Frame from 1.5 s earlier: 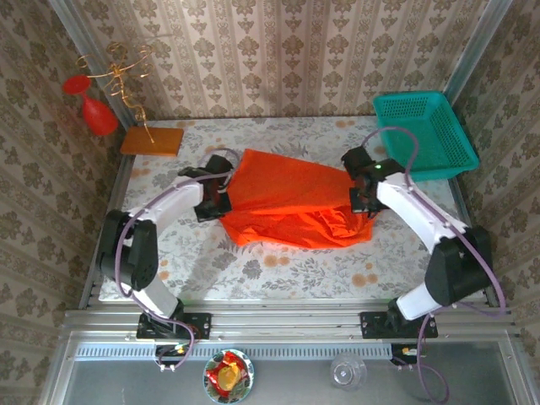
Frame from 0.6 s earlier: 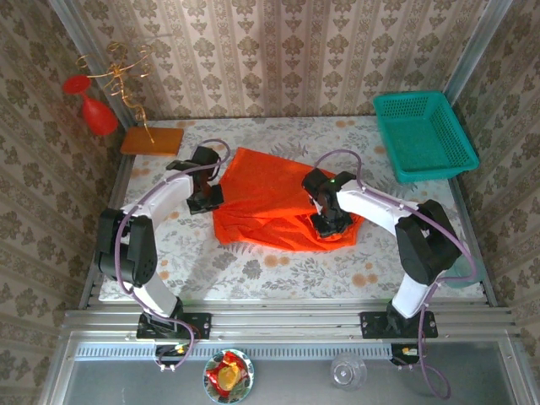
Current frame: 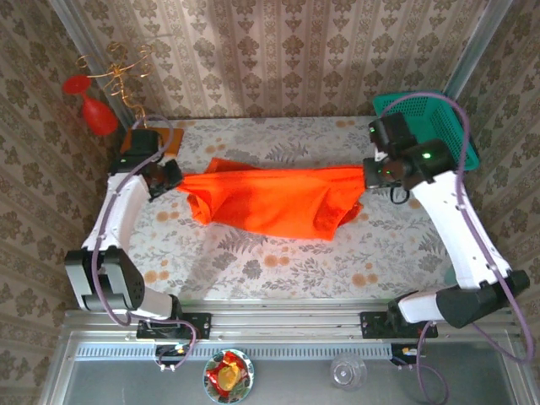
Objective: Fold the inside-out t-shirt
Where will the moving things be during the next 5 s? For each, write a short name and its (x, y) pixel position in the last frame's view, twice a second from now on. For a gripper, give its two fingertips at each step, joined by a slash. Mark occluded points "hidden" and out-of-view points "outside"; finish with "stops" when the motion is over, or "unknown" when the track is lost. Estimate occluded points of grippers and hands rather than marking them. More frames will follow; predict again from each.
orange t-shirt: (274, 197) (276, 201) (278, 204) (280, 207) (286, 207) stops
robot's left gripper: (175, 182)/(175, 182) (196, 170)/(196, 170) (215, 194)/(215, 194) stops
robot's right gripper: (378, 174)/(378, 174) (373, 195)/(381, 195) (337, 218)/(352, 216) (335, 226)/(349, 214) (351, 184)/(366, 177) (332, 207)/(346, 205) (325, 202)/(339, 203) (320, 199)/(333, 201) (321, 199)/(329, 201) (329, 200)/(338, 202) (322, 200)/(327, 201)

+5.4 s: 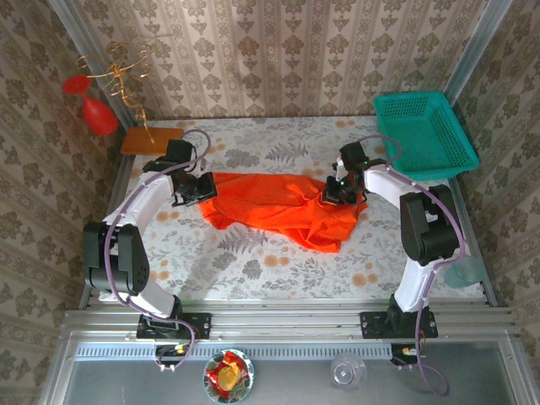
orange t-shirt: (288, 207) (289, 206) (288, 204) (289, 208) (290, 212) (290, 212) (290, 212) (289, 211) (290, 202) (316, 164) (297, 140)
robot's left gripper: (215, 195)/(215, 195) (214, 195)/(215, 195) (212, 186)/(212, 186) (211, 189)/(211, 189) (212, 192)/(212, 192) (212, 193)/(212, 193) (212, 193)/(212, 193) (212, 194)/(212, 194) (211, 193)/(211, 193) (216, 153)/(216, 153) (183, 104)/(183, 104)
robot's right gripper: (325, 200)/(325, 200) (332, 180)/(332, 180) (349, 170)/(349, 170) (334, 242)/(344, 243) (352, 248)/(364, 257) (348, 259)/(357, 265) (353, 255)/(363, 261) (353, 263)/(359, 266) (363, 201)/(363, 201) (448, 89)/(449, 90) (450, 81)/(450, 81)

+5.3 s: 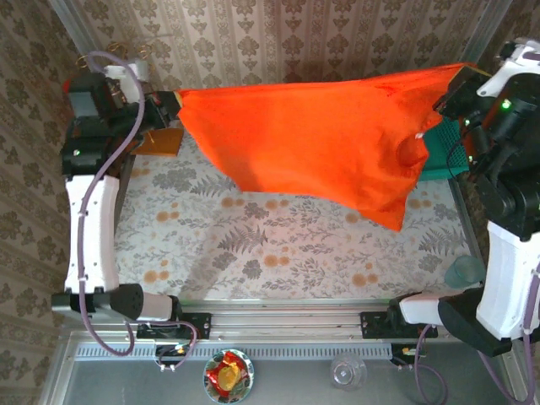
orange t-shirt: (319, 139) (309, 157) (299, 175) (297, 120) (290, 109) (278, 172) (277, 187) (275, 191) (277, 194) (282, 201) (282, 203)
robot's left gripper: (179, 98)/(180, 98) (161, 114)/(161, 114) (172, 94)/(173, 94) (179, 54)/(180, 54) (187, 111)/(187, 111) (197, 219)/(197, 219) (186, 226)/(189, 224) (181, 218)/(188, 215) (203, 228)/(210, 225) (200, 244)/(207, 240) (215, 225)/(221, 223)
robot's right gripper: (470, 69)/(471, 70) (503, 106)/(503, 106) (458, 70)/(459, 70) (422, 29)/(422, 30) (401, 104)/(401, 104) (367, 225)/(367, 225) (355, 247)/(359, 248) (330, 240)/(345, 243) (319, 250)/(340, 254) (339, 252)/(362, 259) (321, 233)/(341, 239)

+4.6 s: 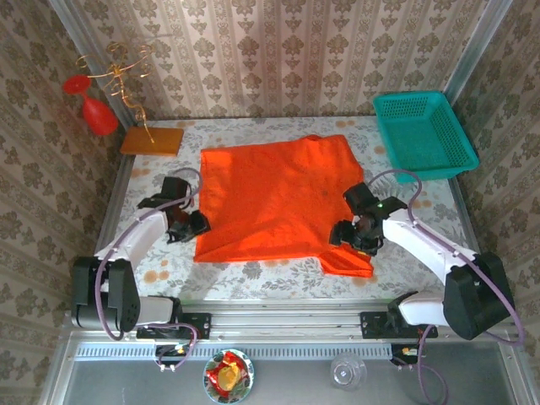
orange t-shirt: (283, 202) (282, 203) (277, 212) (274, 217) (274, 217) (274, 218) (273, 219) (270, 227) (270, 227) (271, 225) (282, 214)
robot's left gripper: (199, 234)/(206, 230) (214, 229)/(221, 227) (195, 245)/(201, 241) (209, 224)/(215, 222) (219, 227)/(225, 225) (218, 227)/(223, 225) (218, 225)/(224, 223) (221, 224)/(226, 222) (222, 223)/(228, 222) (223, 223)/(228, 221) (216, 220)/(221, 219)
robot's right gripper: (335, 244)/(358, 251) (322, 235)/(342, 242) (320, 252)/(338, 258) (326, 170)/(342, 174) (324, 144)/(336, 147) (333, 152)/(333, 152) (312, 171)/(312, 171) (306, 213)/(316, 213) (305, 201)/(318, 203) (310, 196)/(310, 196) (327, 104)/(334, 104)

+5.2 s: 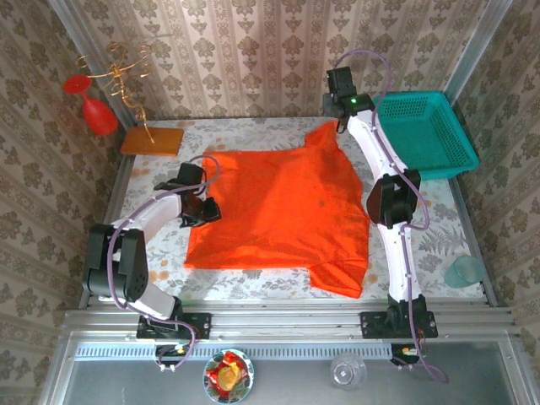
robot's left gripper: (212, 219)/(217, 217) (209, 226)/(215, 224) (203, 227)/(208, 225) (211, 230)/(216, 228) (208, 229)/(214, 226) (198, 233)/(204, 231) (193, 230)/(199, 228) (195, 227)/(198, 226) (191, 226)/(191, 226) (187, 226)/(191, 225) (185, 219)/(190, 217)
robot's right gripper: (331, 104)/(345, 103) (320, 164)/(337, 167) (333, 162)/(347, 173) (319, 149)/(332, 158) (296, 144)/(307, 154) (301, 145)/(313, 153) (311, 171)/(325, 179) (333, 241)/(350, 249) (336, 242)/(353, 251) (339, 239)/(356, 248) (355, 265)/(369, 273)

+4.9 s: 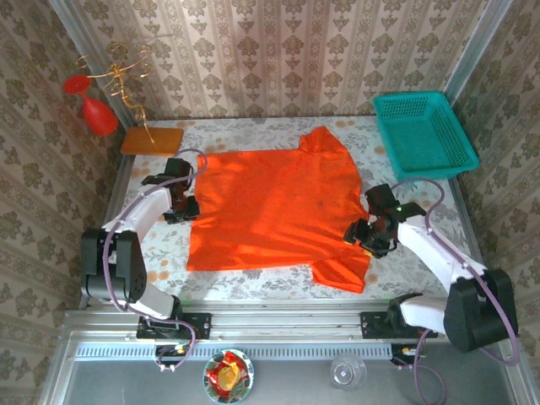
orange t-shirt: (283, 209) (283, 209) (283, 209) (283, 209) (283, 209) (283, 209) (283, 208) (284, 206) (286, 205) (284, 198) (283, 197)
robot's left gripper: (184, 218)/(189, 217) (187, 220)/(192, 219) (188, 222)/(193, 221) (190, 240)/(197, 237) (184, 268)/(192, 263) (184, 274)/(192, 269) (191, 271)/(192, 271) (188, 259)/(188, 259) (191, 245)/(191, 245) (192, 227)/(192, 227) (193, 224)/(193, 224)
robot's right gripper: (348, 242)/(364, 251) (361, 287)/(371, 293) (358, 289)/(364, 293) (360, 285)/(360, 285) (359, 281)/(360, 281) (359, 279)/(359, 279) (361, 278)/(361, 278) (374, 265)/(374, 265) (372, 250)/(372, 250) (361, 211)/(361, 211) (355, 199)/(355, 199)

